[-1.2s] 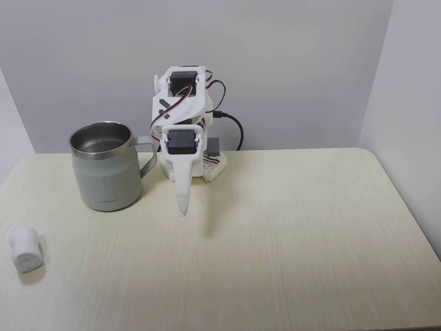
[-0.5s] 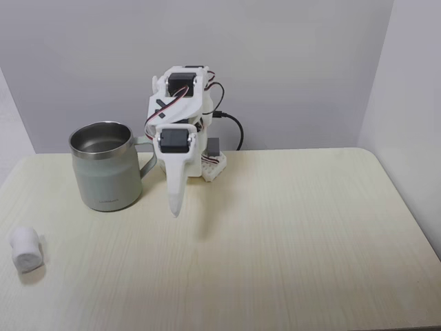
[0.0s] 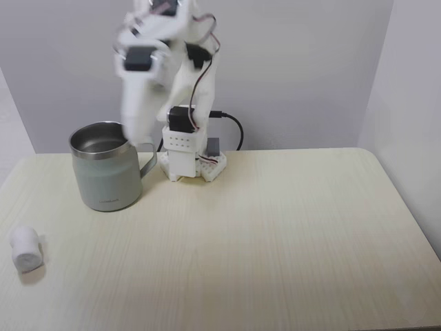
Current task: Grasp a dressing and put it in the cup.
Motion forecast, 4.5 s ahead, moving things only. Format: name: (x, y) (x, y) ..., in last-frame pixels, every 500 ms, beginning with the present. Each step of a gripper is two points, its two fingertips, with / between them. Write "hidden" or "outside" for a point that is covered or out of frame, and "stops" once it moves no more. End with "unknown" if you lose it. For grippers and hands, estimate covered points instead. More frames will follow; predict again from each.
white rolled gauze dressing: (25, 249) (25, 249) (25, 249) (23, 252) (30, 236) (22, 167) (55, 120) (87, 116) (102, 133) (103, 146)
white robot gripper: (133, 144)/(141, 141) (0, 156)/(32, 172) (0, 244)/(30, 230) (0, 263)/(36, 241) (17, 242)/(37, 229) (7, 171)/(27, 160) (42, 123)/(58, 116) (77, 119)/(89, 113) (90, 135)/(104, 127) (86, 144)/(105, 134)

